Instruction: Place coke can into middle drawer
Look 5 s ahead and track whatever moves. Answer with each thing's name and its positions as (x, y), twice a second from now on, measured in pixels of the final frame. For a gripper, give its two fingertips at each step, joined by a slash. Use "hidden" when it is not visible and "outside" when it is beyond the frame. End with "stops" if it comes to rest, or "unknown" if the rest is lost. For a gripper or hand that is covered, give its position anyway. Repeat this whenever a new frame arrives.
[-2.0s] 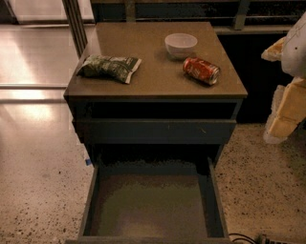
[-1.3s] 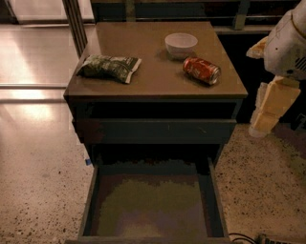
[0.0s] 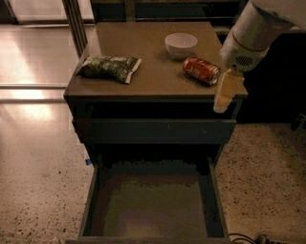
red coke can: (201, 71) (201, 71) (201, 71) (201, 71) (200, 73) (200, 73) (199, 72) (201, 70) (200, 74) (197, 89) (196, 101)
robot gripper: (219, 110)/(220, 53) (208, 94)/(213, 48) (204, 88)/(210, 47) (199, 90)/(206, 51) (198, 85)/(203, 63) (199, 84)/(203, 65) (198, 82)/(202, 64) (199, 81)/(203, 61) (198, 87)/(203, 66) (195, 101)/(200, 80) (193, 113)/(198, 91)

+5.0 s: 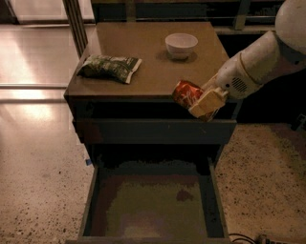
red coke can: (196, 101) (192, 130) (183, 163) (183, 174) (187, 180) (190, 190) (187, 199) (186, 200) (174, 197) (164, 196) (165, 201)
robot gripper: (193, 113)/(198, 91) (189, 143)/(195, 122) (180, 177)/(185, 156) (181, 187)/(186, 167) (184, 192)/(190, 173) (186, 200)/(192, 183) (183, 208)/(189, 193) (181, 209)/(187, 193) (170, 206)/(176, 191) (159, 205)/(166, 190) (161, 209)/(167, 195)

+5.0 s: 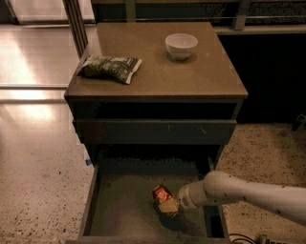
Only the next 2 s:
red coke can: (165, 201) (166, 207) (166, 209) (167, 208) (169, 206)
robot gripper: (161, 209)/(167, 195) (161, 215)/(168, 201) (161, 216)/(168, 203) (158, 218)/(168, 199) (154, 221)/(168, 196)

